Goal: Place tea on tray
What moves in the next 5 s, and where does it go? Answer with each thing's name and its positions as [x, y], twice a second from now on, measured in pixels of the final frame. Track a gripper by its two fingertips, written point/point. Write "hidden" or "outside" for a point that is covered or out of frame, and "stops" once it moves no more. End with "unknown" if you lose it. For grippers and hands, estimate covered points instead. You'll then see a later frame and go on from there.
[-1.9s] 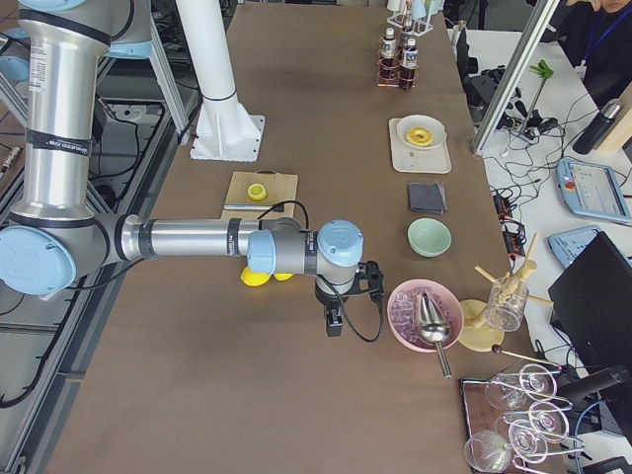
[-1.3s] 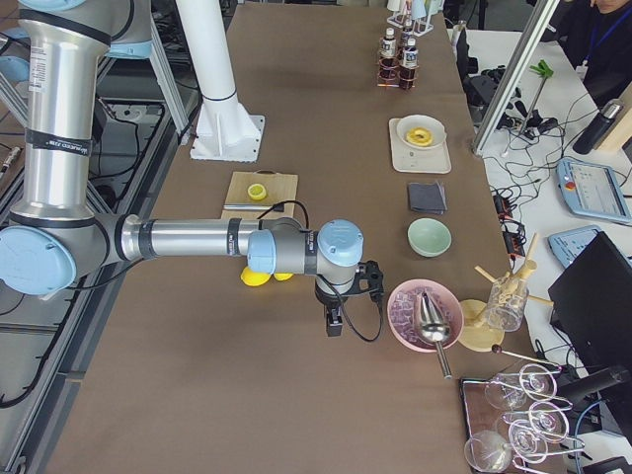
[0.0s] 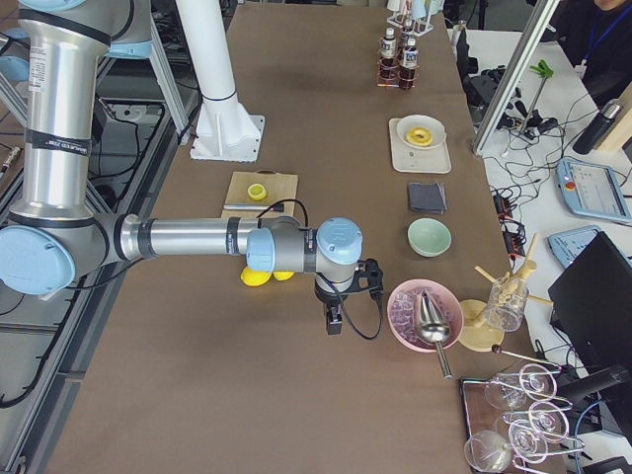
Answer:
robot's left gripper: outside outside outside outside [393, 12]/[387, 22] [390, 22]/[386, 31] [390, 26]/[387, 33] [392, 27]/[391, 34] [391, 33]/[390, 40] stops
robot's right gripper: [326, 294]/[331, 328] [326, 295]/[331, 328] [331, 288]/[337, 321] [339, 279]/[349, 311] [336, 280]/[346, 313] stops

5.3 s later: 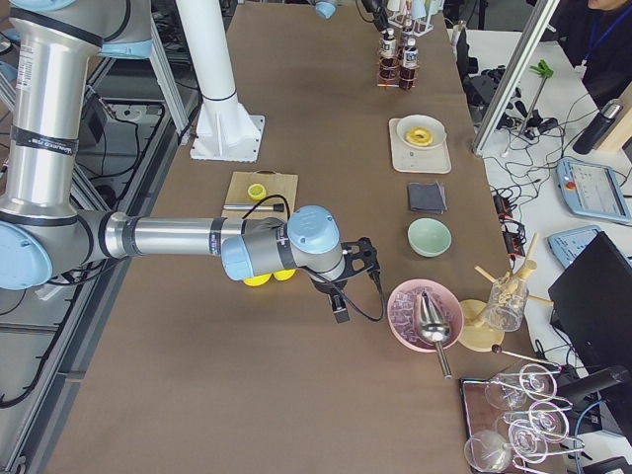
dark tea bottle with white cap: [388, 54] [388, 54] [389, 53] [389, 47] [390, 33] [389, 23] [379, 42] [364, 75] [350, 107] [344, 116] [342, 119]
robot's left gripper: [390, 33]/[388, 39] [392, 31]/[390, 37] [392, 32]/[390, 37] [394, 28]/[393, 31] [396, 11]/[395, 14] outside [392, 21]/[389, 25] [374, 66]/[371, 70] [357, 91]/[353, 96] [347, 99]/[343, 103] [346, 99]/[343, 104]

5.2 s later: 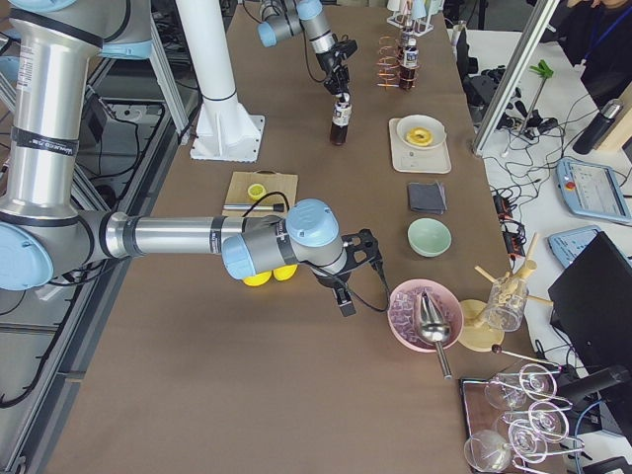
robot's left gripper: [347, 99]/[343, 103] [350, 91]/[342, 101] [360, 58]/[351, 68] [366, 21]/[357, 30] outside/[357, 2] outside outside stops
robot's right gripper: [338, 276]/[349, 309] [338, 276]/[350, 308] [343, 259]/[354, 291] [361, 194]/[369, 224] [373, 123]/[376, 149] [357, 88]/[356, 108] [344, 88]/[342, 104] [338, 90]/[336, 105] [341, 94]/[340, 107] [345, 96]/[344, 108] [345, 97]/[344, 109]

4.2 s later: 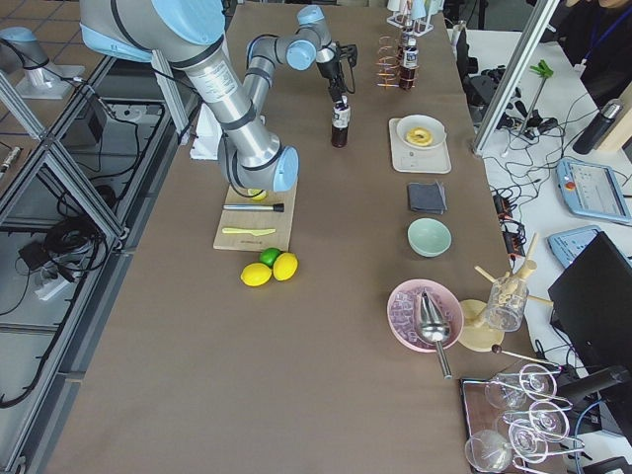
dark tea bottle with white cap: [341, 122] [341, 122] [341, 122] [342, 122] [358, 121] [374, 121] [394, 130] [404, 136] [415, 143] stops
robot's right gripper: [344, 94]/[343, 108] [345, 97]/[344, 109] [345, 98]/[344, 108] [346, 99]/[345, 107] [355, 95]/[354, 100] [382, 96]/[382, 101] [410, 107]/[411, 112] [426, 117]/[426, 123] [429, 121]/[429, 126] [429, 121]/[429, 126] [428, 115]/[429, 126]

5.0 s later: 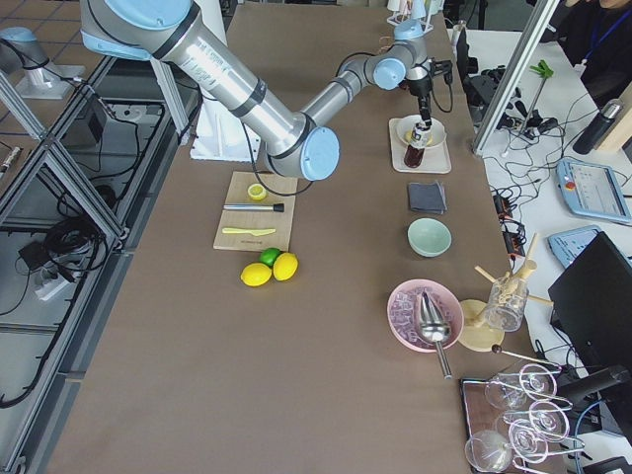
robot's left gripper: outside outside outside outside outside stops
robot's right gripper: [428, 114]/[429, 126] [433, 99]/[433, 117] [440, 111]/[441, 135] [401, 184]/[406, 211] [349, 273]/[354, 302] [333, 303]/[338, 333] [327, 308]/[331, 340] [320, 309]/[320, 342] stops

